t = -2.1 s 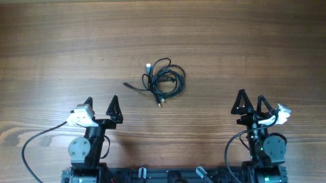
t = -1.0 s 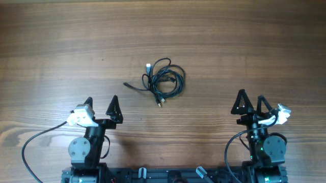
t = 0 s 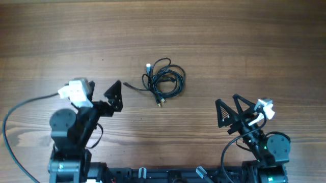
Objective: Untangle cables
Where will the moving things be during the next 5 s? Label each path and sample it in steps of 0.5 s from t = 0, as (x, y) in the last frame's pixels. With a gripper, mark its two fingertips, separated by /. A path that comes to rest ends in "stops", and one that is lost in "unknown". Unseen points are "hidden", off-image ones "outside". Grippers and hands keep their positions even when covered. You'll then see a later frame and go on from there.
tangled black cables: (162, 82) (162, 82) (162, 82) (162, 82) (162, 82) (163, 82) (170, 81) (165, 80) (165, 81) (165, 82) (156, 80)
robot's left gripper: (94, 82)/(119, 81) (101, 64)/(125, 60) (119, 59)/(143, 57) (147, 67)/(165, 67) (153, 70)/(167, 70) (159, 72)/(166, 72) (163, 64)/(163, 64) (165, 56)/(165, 56) (162, 52)/(162, 52) (163, 51)/(163, 51) (163, 54)/(163, 54)
robot's right gripper: (218, 101)/(234, 95) (217, 90)/(237, 86) (215, 72)/(240, 68) (210, 72)/(232, 70) (209, 71)/(231, 69) (209, 71)/(231, 69) (208, 68)/(230, 66) (203, 68)/(222, 68) (187, 67)/(200, 64) (162, 72)/(173, 68) (172, 67)/(172, 67)

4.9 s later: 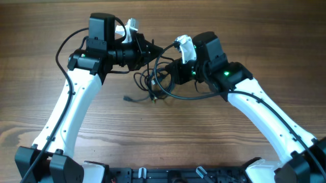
tangled black cables: (155, 81) (160, 78) (160, 79) (160, 79) (160, 79) (159, 80) (158, 84) (163, 83) (166, 84) stops
robot's left gripper: (162, 52)/(163, 52) (149, 68)/(160, 62) (134, 73)/(154, 66) (111, 70)/(127, 54) (111, 71)/(127, 55) (111, 71)/(127, 55) (114, 70)/(128, 57) stops
robot's right gripper: (168, 68)/(168, 68) (190, 64)/(191, 64) (186, 64)/(205, 67) (152, 80)/(164, 76) (147, 90)/(155, 88) (148, 86)/(149, 86) (153, 75)/(153, 75) (197, 65)/(197, 65) (197, 58)/(212, 64) (174, 66)/(182, 69) (177, 57)/(177, 57)

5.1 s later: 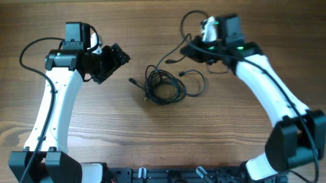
tangled black cables: (167, 81) (176, 76) (176, 77) (176, 77) (176, 78) (177, 78) (175, 76) (171, 70) (165, 66) (151, 67) (155, 73)
robot's left gripper: (112, 72)/(129, 59) (112, 72)/(129, 59) (115, 72)/(131, 60) (145, 70)/(156, 67) (159, 69)/(166, 69) (159, 71)/(165, 71) (161, 72)/(161, 72) (157, 57)/(158, 57) (163, 25)/(163, 25) (122, 21)/(122, 20) (111, 53)/(112, 52)
robot's right gripper: (183, 50)/(183, 50) (208, 53)/(208, 53) (208, 59)/(231, 62) (205, 45)/(228, 49) (204, 46)/(228, 50) (204, 46)/(228, 50) (204, 46)/(227, 50) (189, 53)/(208, 53) (185, 53)/(204, 54) (185, 60)/(203, 63) (171, 65)/(189, 67)

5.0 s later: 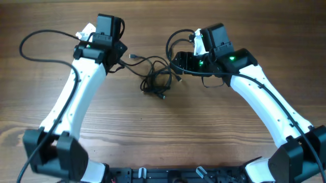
tangled black cables: (155, 73) (154, 74) (157, 71) (157, 64) (152, 63) (155, 61) (157, 63) (164, 66) (166, 66) (168, 67) (171, 68)
robot's left gripper: (111, 53)/(112, 52) (127, 56)/(147, 46) (167, 75)/(178, 75) (167, 63)/(168, 63) (162, 55)/(163, 55) (164, 52)/(164, 52) (139, 55)/(139, 55) (123, 73)/(123, 73) (129, 85)/(129, 85) (130, 89)/(130, 89) (127, 93)/(133, 90)
robot's right gripper: (171, 65)/(189, 67) (169, 71)/(188, 75) (206, 58)/(223, 66) (192, 62)/(208, 67) (164, 62)/(176, 65) (163, 56)/(169, 58) (173, 66)/(173, 66) (192, 61)/(192, 61) (185, 53)/(185, 53) (190, 29)/(190, 29) (196, 47)/(197, 47)

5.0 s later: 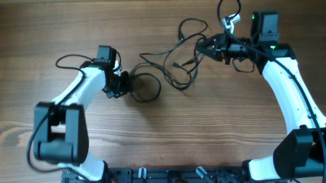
tangled black cables: (171, 68) (177, 73) stops
robot's left gripper: (127, 93)/(133, 90) (124, 73)/(139, 68) (146, 74)/(162, 66) (149, 79)/(158, 71) (154, 85)/(163, 78) (153, 84)/(162, 77) (153, 84)/(162, 78) (157, 86)/(166, 80) (156, 85)/(164, 79) (159, 83)/(161, 82) (164, 82)/(164, 82)
robot's right gripper: (196, 47)/(197, 47) (199, 58)/(218, 68) (208, 60)/(230, 69) (208, 60)/(231, 69) (208, 60)/(231, 69) (208, 60)/(231, 69) (207, 58)/(229, 66) (207, 53)/(228, 63) stops

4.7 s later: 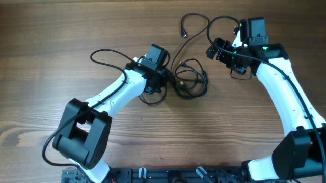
tangled black cables: (178, 74) (178, 74) (178, 74) (178, 74) (178, 74) (179, 74) (179, 75) (179, 69) (177, 63) (169, 68) (170, 69)
robot's left gripper: (162, 83)/(162, 83) (166, 82)/(166, 82) (167, 83)/(167, 83) (166, 83)/(166, 83) (160, 86)/(160, 86) (146, 83)/(158, 78) (152, 78)/(158, 74) (159, 59)/(159, 59) (161, 40)/(161, 40) (146, 47)/(146, 47) (154, 49)/(155, 49)
robot's right gripper: (208, 51)/(229, 62) (208, 51)/(229, 62) (208, 51)/(229, 62) (208, 51)/(229, 63) (206, 54)/(227, 66) (207, 56)/(227, 68) (207, 57)/(227, 68) (206, 55)/(227, 65) (196, 47)/(215, 53) (193, 47)/(210, 52) (193, 49)/(210, 54)

